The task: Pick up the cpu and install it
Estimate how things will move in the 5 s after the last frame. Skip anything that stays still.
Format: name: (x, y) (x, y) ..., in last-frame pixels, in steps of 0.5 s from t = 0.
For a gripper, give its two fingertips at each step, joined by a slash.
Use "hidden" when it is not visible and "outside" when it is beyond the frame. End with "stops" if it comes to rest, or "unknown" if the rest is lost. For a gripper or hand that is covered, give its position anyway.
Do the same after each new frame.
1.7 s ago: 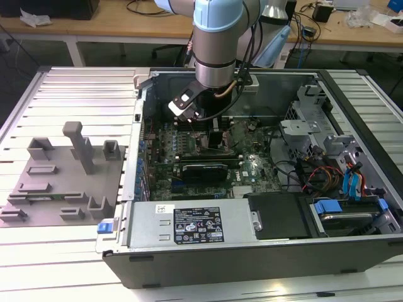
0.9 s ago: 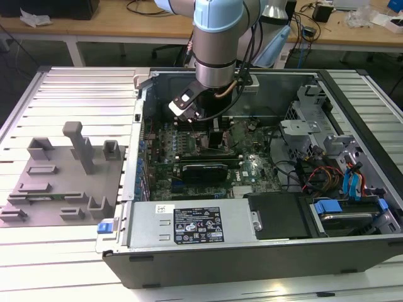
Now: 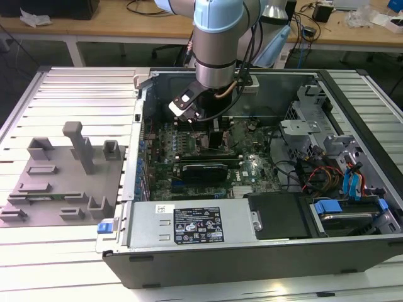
gripper: (213, 151)/(211, 136) (213, 148)/(211, 133) (213, 146)/(211, 132) (213, 145)/(211, 133) (213, 142)/(212, 137) stops

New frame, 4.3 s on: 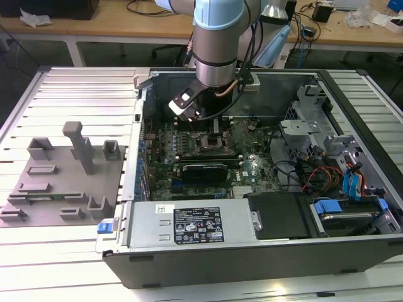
gripper: (212, 144)/(212, 144) (212, 143)/(212, 142) (212, 139)/(212, 139) (213, 133)/(213, 133) (214, 127)/(214, 127) (214, 127)/(214, 127) (214, 127)/(214, 127) (214, 127)/(214, 127) (215, 122)/(215, 122) (215, 119)/(215, 119) (217, 119)/(217, 119)

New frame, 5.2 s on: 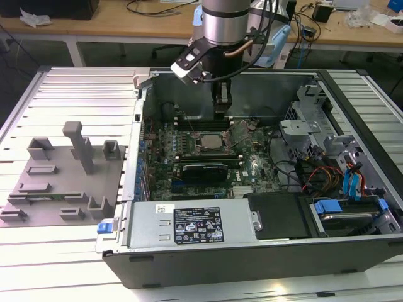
gripper: (218, 119)/(218, 119) (223, 119)/(223, 119) (229, 119)/(229, 119) (233, 119)/(233, 119) (236, 119)/(236, 119) (239, 119)/(238, 119) (241, 119)/(241, 119) (246, 119)/(246, 119) (249, 121)/(249, 120) (253, 122)/(253, 122) (255, 124)/(255, 124)

